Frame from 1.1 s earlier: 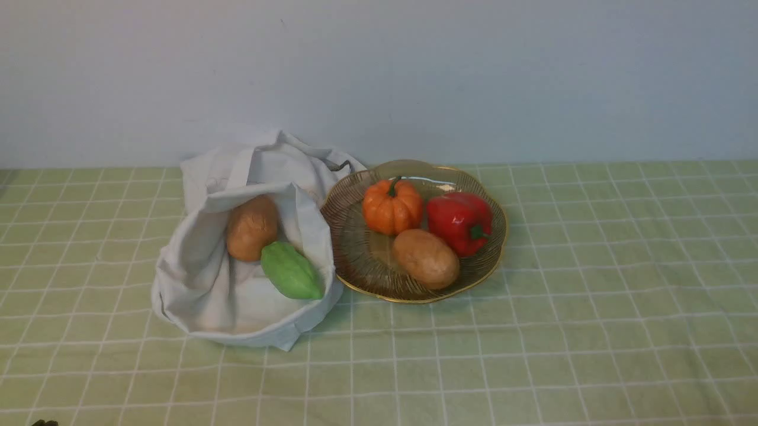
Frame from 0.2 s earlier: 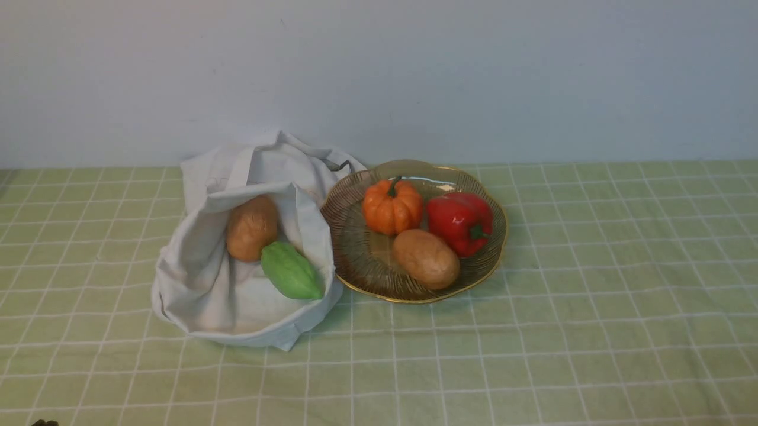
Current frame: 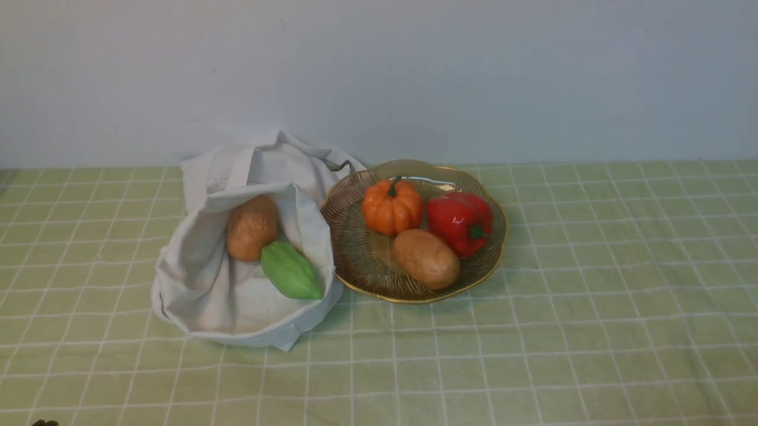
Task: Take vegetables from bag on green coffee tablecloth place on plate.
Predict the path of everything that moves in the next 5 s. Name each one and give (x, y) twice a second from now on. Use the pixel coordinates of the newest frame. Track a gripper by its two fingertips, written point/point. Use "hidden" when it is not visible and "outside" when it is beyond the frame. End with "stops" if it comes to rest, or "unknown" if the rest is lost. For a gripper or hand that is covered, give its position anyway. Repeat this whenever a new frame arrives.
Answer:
green chayote: (291, 271) (291, 271) (291, 271) (291, 271) (291, 271) (291, 271) (284, 273) (259, 260) (352, 225) (357, 236) (362, 247)
robot's left gripper: outside (113, 425)/(113, 425) (77, 377)/(77, 377) (160, 371)/(160, 371) (296, 314)/(298, 314) (267, 265)/(306, 251) (274, 279)/(309, 266) (237, 241)/(276, 236) (354, 221)/(389, 225) (363, 231)/(415, 236) (394, 128)/(396, 128)

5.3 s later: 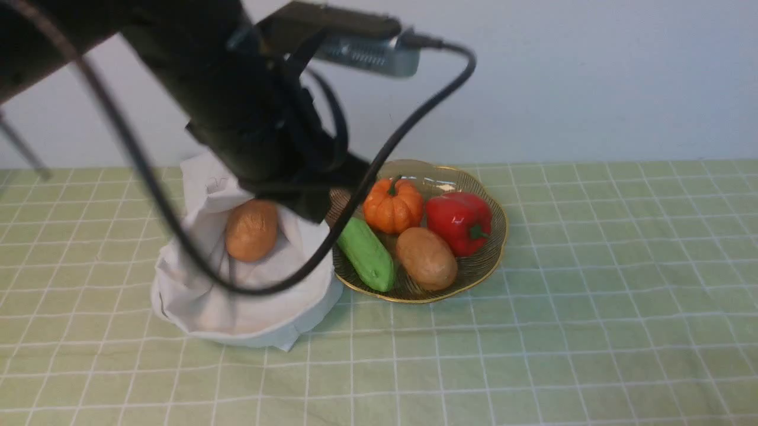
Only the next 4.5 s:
robot's left gripper: (320, 217)/(320, 217) (313, 367)/(313, 367) (310, 381)/(310, 381) (282, 360)/(282, 360) (124, 408)/(124, 408) (34, 407)/(34, 407) outside stops

